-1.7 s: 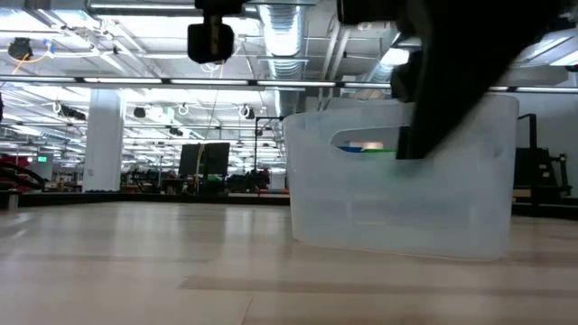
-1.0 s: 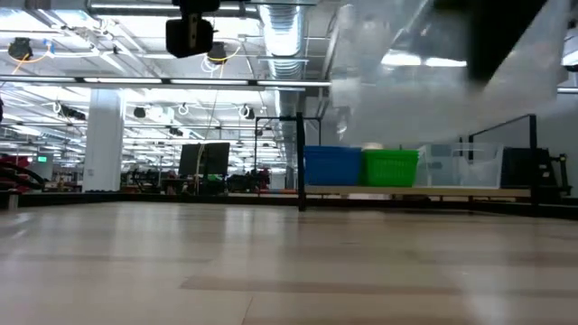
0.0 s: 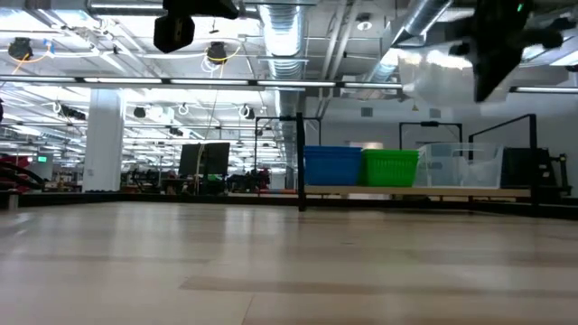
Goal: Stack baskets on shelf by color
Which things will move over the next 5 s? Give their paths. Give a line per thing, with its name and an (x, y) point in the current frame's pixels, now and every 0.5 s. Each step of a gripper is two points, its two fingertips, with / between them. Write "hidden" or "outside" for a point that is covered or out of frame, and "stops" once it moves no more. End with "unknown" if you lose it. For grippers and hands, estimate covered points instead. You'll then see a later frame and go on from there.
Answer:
translucent white plastic basket: (457, 73) (458, 99) (457, 111) (458, 114) (458, 121) (456, 137) (454, 152) stops
robot's left gripper: (236, 15)/(236, 15) (235, 26)/(235, 26) (229, 36)/(229, 36) (229, 36)/(229, 36) (228, 37)/(228, 37) (228, 37)/(228, 37) (228, 37)/(228, 37) (230, 42)/(230, 42) stops
robot's right gripper: (482, 100)/(480, 100) (470, 124)/(469, 124) (475, 136)/(473, 136) (471, 136)/(470, 136) (468, 136)/(465, 135) (467, 135)/(461, 134) (465, 129)/(456, 127) (415, 91)/(421, 89) (412, 125)/(414, 124) (418, 124)/(419, 124) (411, 102)/(411, 102)

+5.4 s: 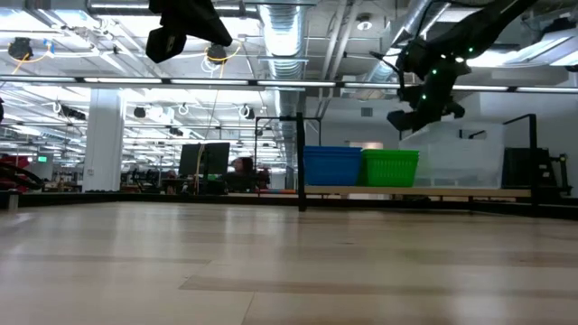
clear plastic basket: hidden hidden hidden hidden (133, 160) (313, 181) (319, 181) (332, 182) (345, 184) (373, 158) (410, 115)
robot's left gripper: (230, 43)/(230, 43) (188, 27)/(188, 27) outside outside (212, 185)/(212, 185) (313, 63)/(313, 63) outside outside outside outside outside
robot's right gripper: (415, 144)/(416, 144) (395, 63)/(396, 63) (408, 48)/(408, 49) (404, 38)/(404, 39) (401, 30)/(401, 31) (395, 25)/(395, 27) (394, 52)/(370, 71) (419, 126)/(376, 135) (413, 181)/(396, 180) (408, 53)/(407, 53) (431, 8)/(431, 8)

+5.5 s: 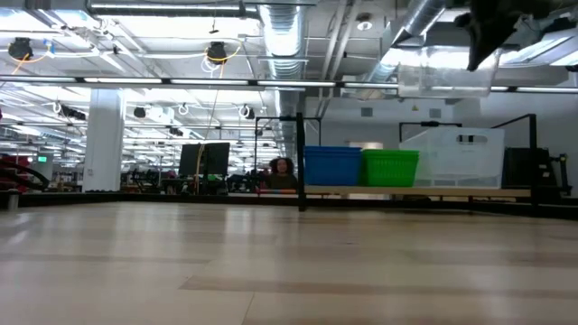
clear plastic basket: (448, 72) (446, 96) (449, 107) (449, 112) (448, 113) (450, 113) (451, 113) (451, 114) (450, 115) (450, 116) (452, 137)
robot's right gripper: (472, 70)/(472, 70) (467, 95)/(467, 95) (476, 105)/(476, 105) (476, 109)/(476, 109) (474, 108)/(474, 108) (477, 108)/(477, 108) (478, 108)/(478, 108) (479, 108)/(477, 108) (477, 109)/(475, 110) (477, 109)/(473, 110) (478, 109)/(468, 109)

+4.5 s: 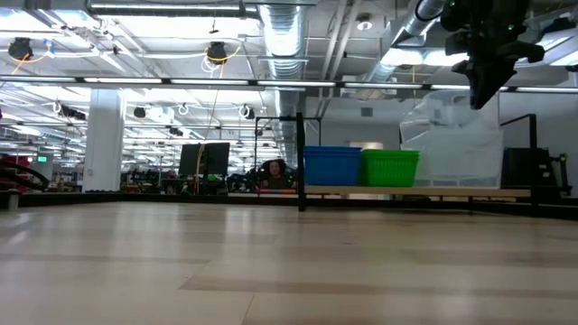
clear plastic basket: (450, 116) (452, 137) (452, 143) stops
robot's left gripper: outside outside outside outside outside (132, 56)/(126, 34) (138, 88)/(131, 68) (141, 91)/(135, 73) stops
robot's right gripper: (477, 109)/(473, 110) (478, 109)/(468, 109) (459, 79)/(455, 81) outside outside outside/(471, 16) (476, 41)/(455, 67) (479, 61)/(459, 87) stops

